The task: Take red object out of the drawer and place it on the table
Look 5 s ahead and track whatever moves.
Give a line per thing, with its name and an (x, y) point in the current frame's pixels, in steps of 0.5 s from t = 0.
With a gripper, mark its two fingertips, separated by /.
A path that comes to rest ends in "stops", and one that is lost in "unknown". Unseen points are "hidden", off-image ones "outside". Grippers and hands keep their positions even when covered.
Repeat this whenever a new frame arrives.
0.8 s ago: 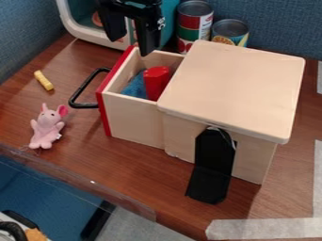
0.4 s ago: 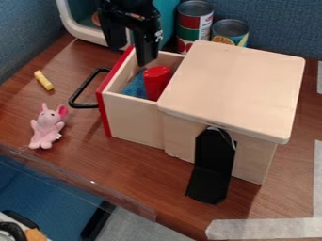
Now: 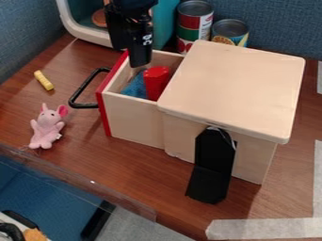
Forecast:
red plastic block: (157, 85) (157, 85) (157, 85) (157, 85) (157, 85) (157, 85) (157, 86) (155, 78) (137, 43) (116, 25) (107, 32)
black robot gripper: (140, 66)/(121, 49) (143, 76)/(131, 54) (146, 75)/(136, 54) (152, 71)/(142, 50) (155, 74)/(145, 53) (160, 84)/(150, 63) (163, 88)/(153, 71) (161, 78)/(152, 65) (140, 41)/(131, 29) (120, 24)/(111, 12) (113, 33)/(103, 21)

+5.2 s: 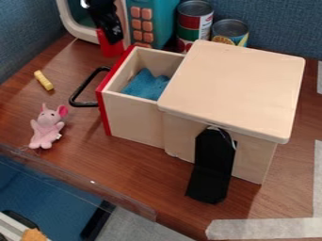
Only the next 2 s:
red plastic block: (110, 41) (112, 46) (109, 52) (96, 52) (92, 61)
black robot gripper: (116, 42)/(105, 29) (118, 49)/(107, 36) (117, 53)/(105, 40) (106, 55)/(91, 41) (105, 67)/(83, 51)

